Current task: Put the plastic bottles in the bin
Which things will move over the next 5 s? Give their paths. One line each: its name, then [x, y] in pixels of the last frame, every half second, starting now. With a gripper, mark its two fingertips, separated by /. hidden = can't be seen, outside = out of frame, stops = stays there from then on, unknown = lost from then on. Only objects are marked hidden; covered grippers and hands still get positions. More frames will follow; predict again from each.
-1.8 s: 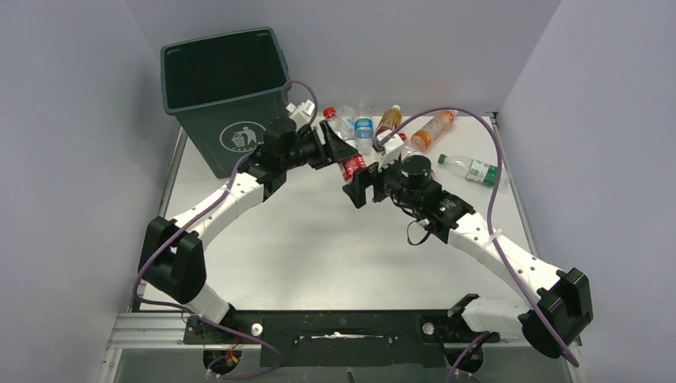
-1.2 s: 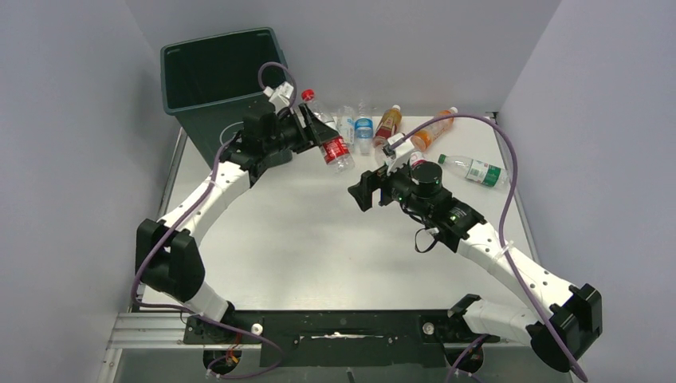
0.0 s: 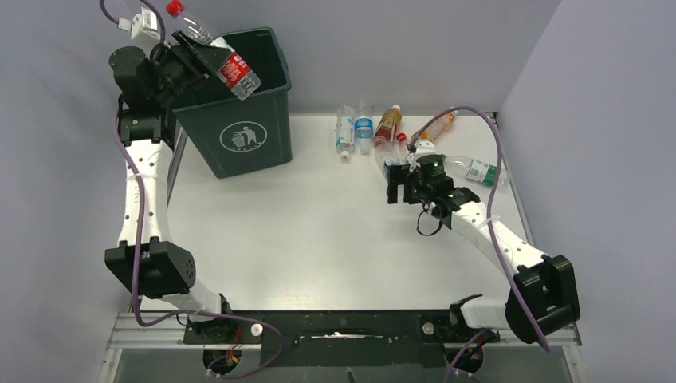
red-label water bottle: [214, 51] [194, 52] [194, 58] [205, 73] hidden hidden hidden hidden hidden hidden hidden
clear bottle with blue-green label: [390, 165] [390, 165] [390, 165] [390, 165] [390, 165] [381, 167] [374, 164] [368, 154] [356, 145] [343, 145] [334, 151]
robot's left gripper: [215, 57]/[227, 50] [194, 59]/[208, 51] [190, 61]/[204, 53] [189, 75]/[209, 63] [185, 81]/[206, 67] [252, 109]/[276, 102] [282, 144]/[305, 138] [298, 150]/[318, 143] [316, 154]/[333, 147] [325, 156]/[341, 149] [328, 158]/[345, 151]
robot's right gripper: [388, 192]/[418, 188] [397, 199]/[423, 198] [396, 201]/[419, 199] [396, 197]/[414, 195] [399, 195]/[409, 194] [394, 197]/[403, 196] [382, 198]/[391, 196] [377, 190]/[386, 189] [367, 187]/[375, 185] [355, 184]/[363, 181] [345, 189]/[353, 184]

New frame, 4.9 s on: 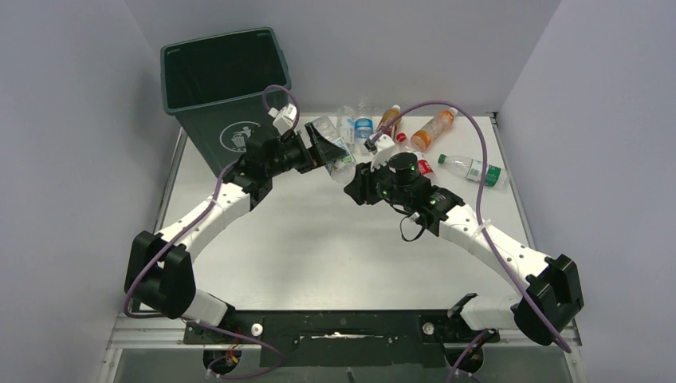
clear bottle with blue-green label: [335, 150] [328, 154] [322, 146] [300, 120] [266, 92] [219, 71] [196, 70] [192, 71] [196, 75] [200, 83] hidden
robot's left gripper: [328, 158]/[345, 151] [328, 157]/[343, 151] [323, 147]/[336, 143] [297, 119]/[311, 114] [273, 91]/[286, 85] [212, 67]/[225, 59] [184, 61]/[194, 51] [186, 66]/[196, 56] [189, 71]/[201, 61] [186, 73]/[204, 60] [181, 75]/[201, 60]
robot's right gripper: [346, 189]/[354, 184] [340, 192]/[348, 187] [332, 195]/[356, 181] [334, 196]/[361, 181] [340, 211]/[366, 197] [351, 205]/[379, 196] [384, 191]/[412, 190] [419, 182]/[448, 187] [423, 182]/[450, 185] [418, 181]/[445, 184] [417, 180]/[439, 181]

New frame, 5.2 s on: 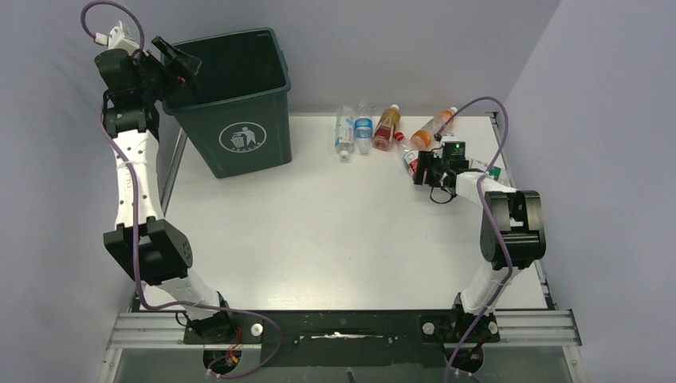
red-label water bottle: [413, 160] [401, 166] [389, 172] [381, 174] [377, 168] [371, 156] [362, 148] [350, 152] [345, 155] [344, 155] [337, 149]
clear bottle with pale label: [345, 133] [340, 133] [334, 133] stops
robot's left gripper: [178, 76]/[199, 60] [233, 96]/[256, 87] [274, 122]/[298, 117] [289, 138]/[313, 134] [301, 146]/[322, 141] [323, 154]/[343, 150] [336, 158]/[355, 155] [341, 156]/[360, 154] [345, 158]/[362, 156] [347, 155]/[362, 154] [341, 150]/[356, 150]
robot's right gripper: [416, 178]/[435, 180] [406, 187]/[424, 187] [397, 201]/[416, 201] [390, 198]/[409, 198] [387, 195]/[405, 194] [382, 184]/[398, 183] [375, 179]/[391, 176] [365, 183]/[379, 178] [358, 187]/[373, 181] [357, 187]/[372, 181] [354, 187]/[377, 178]

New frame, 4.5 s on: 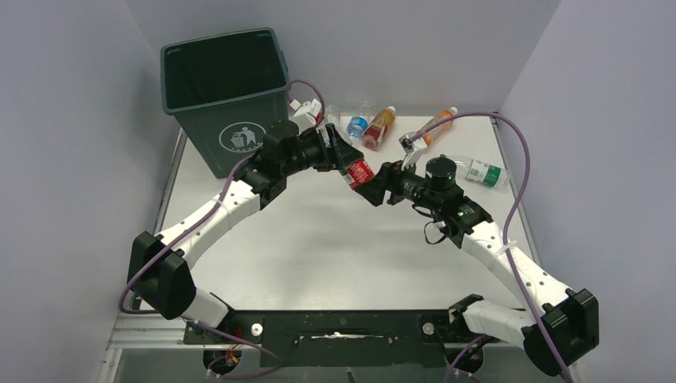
red-label water bottle: [344, 154] [336, 148] [316, 131] [271, 92] [228, 70] [193, 63] [200, 73] [196, 84] [189, 101] hidden hidden
green-label bottle: [473, 170] [473, 170] [473, 170] [473, 170] hidden [473, 170] [473, 170] [471, 170] [458, 174] [427, 172] [421, 160]
robot's left gripper: [348, 155]/[362, 154] [340, 150]/[355, 149] [315, 132]/[330, 129] [272, 89]/[287, 86] [228, 66]/[240, 60] [197, 60]/[207, 51] [202, 71]/[211, 62] [199, 80]/[212, 66] [192, 81]/[208, 67] [214, 89]/[234, 79] [249, 107]/[270, 99]
robot's right gripper: [357, 187]/[372, 181] [354, 186]/[377, 177] [359, 182]/[384, 174] [400, 167]/[430, 170] [439, 164]/[470, 175] [474, 167]/[500, 184] [500, 162]/[524, 183] [496, 155]/[519, 175] [476, 161]/[499, 178] [452, 177]/[476, 191] [435, 154]/[461, 166]

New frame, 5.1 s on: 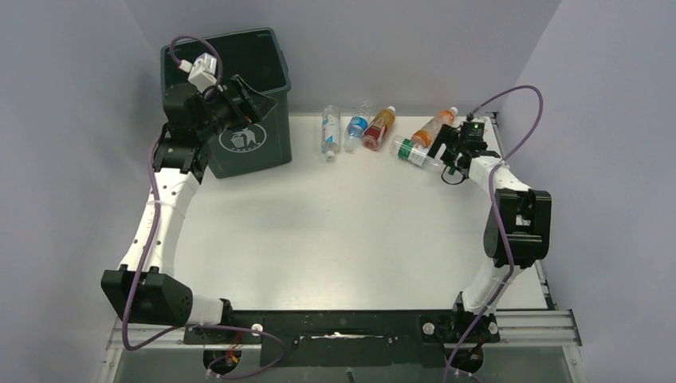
green-label bottle: [421, 157] [420, 154] [419, 156] [420, 156] [416, 175] [415, 210] [416, 234] [416, 245] [416, 243] [412, 236] [406, 235]
robot's left gripper: [254, 108]/[275, 101] [262, 112]/[285, 106] [272, 117]/[294, 112] [307, 153]/[331, 152] [316, 172]/[340, 171] [330, 185]/[353, 186] [342, 205]/[365, 208] stops
robot's right gripper: [431, 153]/[457, 165] [426, 160]/[452, 168] [424, 158]/[450, 165] [425, 127]/[451, 134] [409, 154]/[435, 159] [403, 177]/[431, 179] [404, 217]/[431, 229] [403, 243]/[426, 263] [403, 236]/[426, 257] [399, 226]/[424, 244] [395, 226]/[421, 239]

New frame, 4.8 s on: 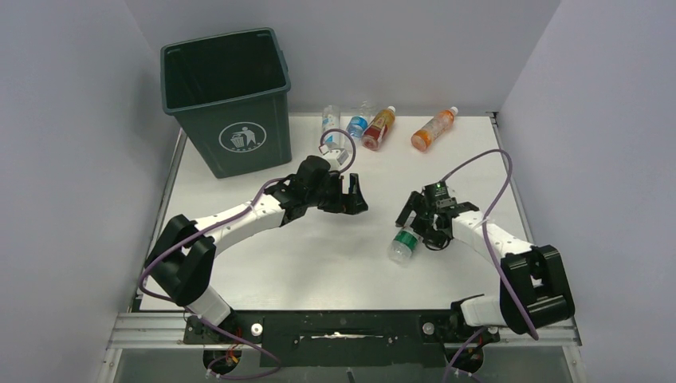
green-label bottle: [409, 236] [402, 232] [396, 229] [392, 224] [384, 219] [375, 218] [360, 216] [352, 217] [350, 215] [340, 202] [326, 185]
robot's left gripper: [344, 204]/[367, 207] [341, 204]/[364, 207] [340, 207]/[363, 209] [341, 208]/[360, 206] [345, 206]/[362, 202] [350, 200]/[363, 195] [349, 204]/[363, 198] [350, 207]/[360, 203] [350, 205]/[360, 203] [342, 199]/[353, 197] [325, 180]/[336, 177]
robot's right gripper: [397, 225]/[423, 240] [388, 233]/[412, 240] [387, 237]/[404, 241] [380, 235]/[397, 236] [374, 233]/[389, 232] [366, 235]/[381, 233] [352, 235]/[366, 230] [344, 236]/[358, 230] [343, 236]/[361, 229] [342, 236]/[367, 227] [345, 235]/[371, 226]

